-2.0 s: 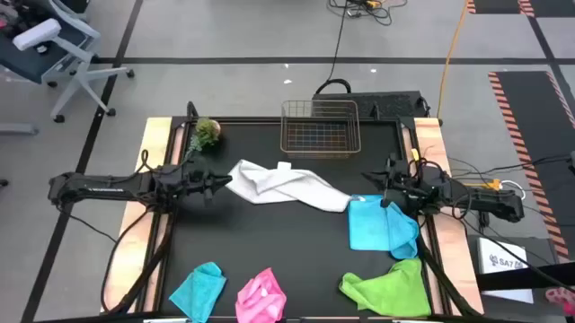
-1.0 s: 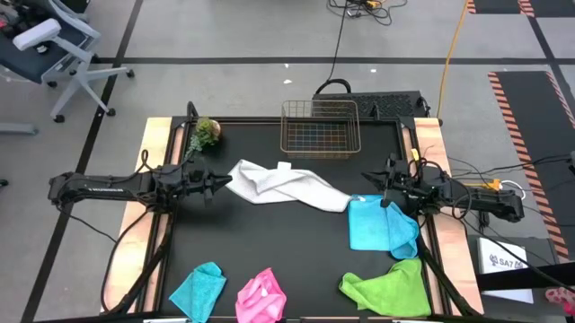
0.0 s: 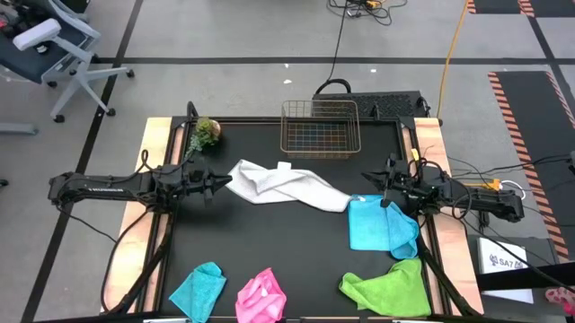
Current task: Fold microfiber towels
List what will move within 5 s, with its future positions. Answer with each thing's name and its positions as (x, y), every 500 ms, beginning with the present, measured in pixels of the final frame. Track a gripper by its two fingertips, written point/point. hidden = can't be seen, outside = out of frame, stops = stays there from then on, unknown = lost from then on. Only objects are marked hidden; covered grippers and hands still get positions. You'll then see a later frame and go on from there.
left gripper: (232, 178)/(232, 179) (232, 178)/(232, 179) (232, 178)/(232, 179) (232, 177)/(232, 179) (233, 174)/(233, 176) (218, 153)/(218, 156) (215, 156)/(215, 159) (221, 159)/(219, 167) (228, 162)/(224, 174) (234, 165)/(228, 182) (235, 164)/(227, 183)
right gripper: (362, 173)/(362, 175) (362, 173)/(362, 175) (362, 173)/(362, 175) (362, 173)/(362, 175) (362, 173)/(362, 175) (381, 159)/(381, 161) (390, 153)/(390, 155) (377, 151)/(376, 154) (364, 149)/(363, 153) (350, 146)/(349, 152) (339, 147)/(338, 156)

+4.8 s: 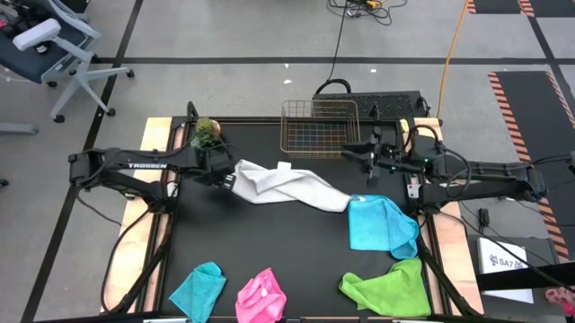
left gripper: (235, 164)/(227, 183) (234, 165)/(226, 184) (234, 165)/(226, 184) (236, 166)/(229, 184) (238, 167)/(233, 185) (243, 173)/(240, 184) (245, 180)/(245, 184) (249, 184)/(249, 187) stops
right gripper: (342, 145)/(341, 154) (334, 150)/(333, 159) (321, 157)/(320, 166) (306, 165)/(304, 173) (280, 169)/(280, 181) (268, 170)/(273, 188) (264, 173)/(265, 194) (260, 179)/(263, 197) (258, 179)/(265, 197) (259, 178)/(265, 195) (261, 179)/(268, 193)

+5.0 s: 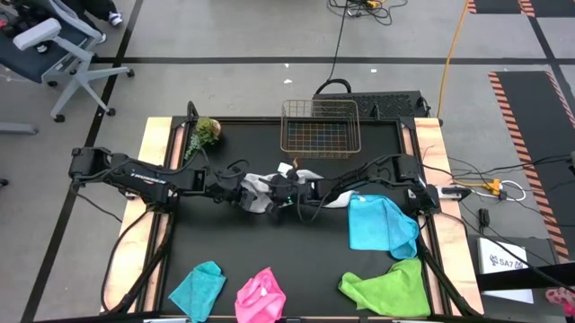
white microfiber towel: (291, 190) (291, 192) (285, 162) (290, 160) (291, 146) (288, 148) (289, 171) (294, 188) (298, 200) stops
left gripper: (252, 187)/(252, 189) (258, 187)/(258, 189) (229, 137)/(229, 140) (232, 125)/(232, 128) (234, 109)/(234, 112) (234, 123)/(234, 126) (238, 160)/(237, 163) (245, 199)/(244, 202) (250, 222)/(249, 224) (252, 219)/(251, 221) (255, 198)/(254, 200)
right gripper: (261, 179)/(268, 193) (287, 178)/(287, 182) (315, 135)/(316, 138) (323, 133)/(323, 135) (329, 122)/(329, 124) (332, 136)/(332, 139) (332, 176)/(333, 178) (331, 214)/(333, 216) (334, 240)/(336, 241) (335, 241)/(337, 243) (332, 219)/(334, 221)

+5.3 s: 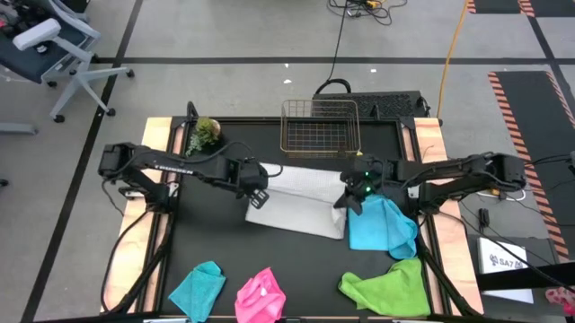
left gripper: (258, 189)/(257, 191) (262, 174)/(261, 176) (264, 171)/(263, 173) (265, 169)/(261, 175) (258, 164)/(247, 176) (258, 181)/(248, 191) (256, 200)/(246, 207) (253, 211)/(246, 215) (249, 219)/(246, 221) (246, 229)/(241, 232) (250, 216)/(238, 223)
right gripper: (334, 205)/(336, 207) (339, 187)/(341, 188) (342, 177)/(343, 179) (343, 174)/(346, 180) (342, 167)/(353, 184) (342, 175)/(345, 192) (340, 188)/(339, 202) (337, 204)/(335, 213) (336, 216)/(336, 219) (336, 222)/(339, 226) (332, 204)/(342, 217)

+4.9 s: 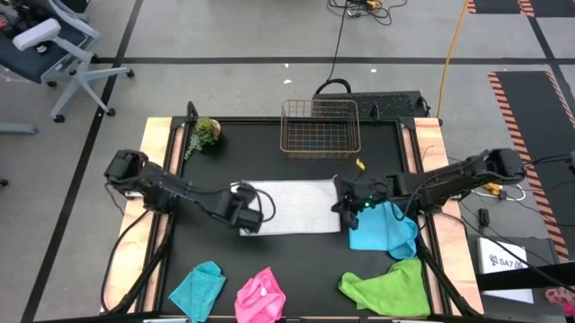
left gripper: (249, 221)/(236, 228) (254, 199)/(243, 207) (255, 195)/(246, 205) stops
right gripper: (332, 207)/(341, 220) (333, 197)/(344, 211) (336, 216)/(346, 224) (339, 226)/(344, 235) (337, 223)/(330, 234) (335, 221)/(318, 235) (335, 228)/(320, 245) (336, 231)/(326, 248) (337, 228)/(329, 246) (337, 226)/(331, 243) (341, 223)/(327, 242)

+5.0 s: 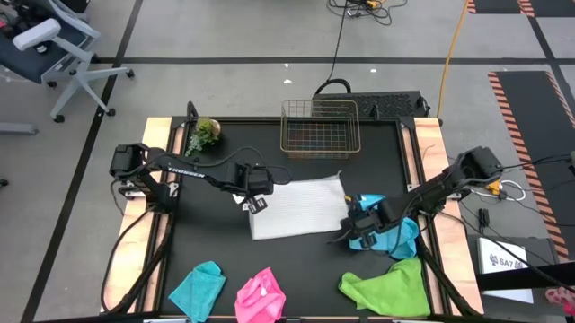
white microfiber towel: (297, 207) (297, 208) (286, 208) (278, 209) (276, 211) (273, 213) (272, 215) (272, 215) (275, 215) (288, 214) (303, 212)
left gripper: (253, 193)/(243, 204) (252, 194)/(243, 205) (251, 211)/(243, 221) (250, 220)/(243, 231) (250, 219)/(243, 230) (249, 217)/(241, 228) (249, 214)/(241, 225) (249, 214)/(242, 225) (251, 217)/(247, 224) (263, 220)/(261, 223) (279, 221)/(278, 223)
right gripper: (341, 223)/(327, 242) (332, 215)/(318, 232) (303, 199)/(298, 222) (284, 191)/(284, 216) (276, 196)/(277, 218) (270, 201)/(268, 222) (263, 208)/(265, 221) (276, 212)/(281, 223) (291, 212)/(298, 223) (307, 206)/(312, 217) (320, 196)/(320, 212)

